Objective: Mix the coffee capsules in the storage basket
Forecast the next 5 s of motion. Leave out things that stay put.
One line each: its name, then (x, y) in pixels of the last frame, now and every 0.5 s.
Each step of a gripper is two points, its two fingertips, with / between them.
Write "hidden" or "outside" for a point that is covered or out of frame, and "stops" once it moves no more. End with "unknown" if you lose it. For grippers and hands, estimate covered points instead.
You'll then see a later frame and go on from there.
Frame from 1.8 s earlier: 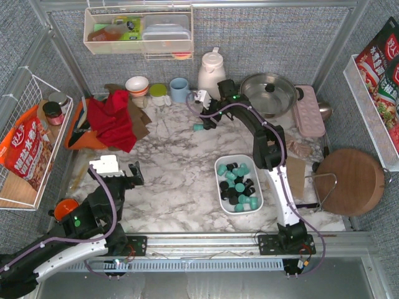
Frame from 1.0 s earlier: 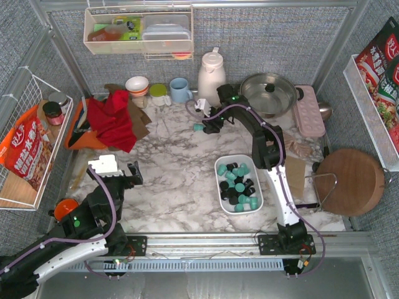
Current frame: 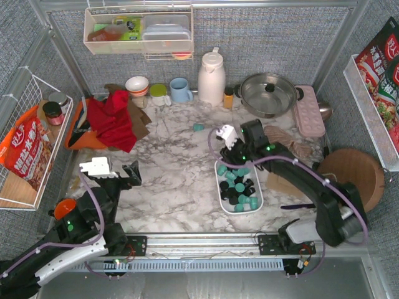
black coffee capsule: (229, 160) hidden (246, 175) (246, 175) (246, 175) hidden hidden (246, 175) (246, 175) (246, 175) hidden
robot's left gripper: (112, 162)/(137, 160) (110, 163)/(134, 160) (109, 163)/(133, 160) (108, 163)/(133, 160) (105, 164)/(129, 160) stops
robot's right gripper: (225, 162)/(230, 155) (240, 177)/(249, 169) (237, 169)/(255, 155) (220, 131)/(238, 122) (186, 126)/(203, 122) (191, 126)/(207, 124) (196, 127)/(204, 127) (201, 125)/(210, 124) (207, 132)/(216, 129) (220, 149)/(229, 146) (229, 173)/(240, 171)

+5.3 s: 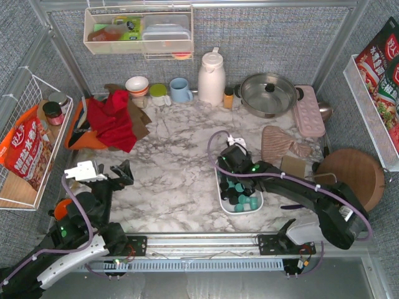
robot's left gripper: (103, 164)/(128, 159) (104, 163)/(129, 159) (110, 163)/(135, 160) (113, 162)/(138, 160) (114, 162)/(140, 160) (115, 162)/(141, 162) (126, 168)/(149, 172) (109, 164)/(132, 162) (114, 149)/(135, 149) (91, 163)/(111, 154) (94, 155)/(113, 146)
robot's right gripper: (223, 174)/(241, 171) (246, 163)/(269, 162) (271, 177)/(295, 178) (282, 168)/(304, 175) (271, 159)/(291, 163) (260, 149)/(280, 149) stops

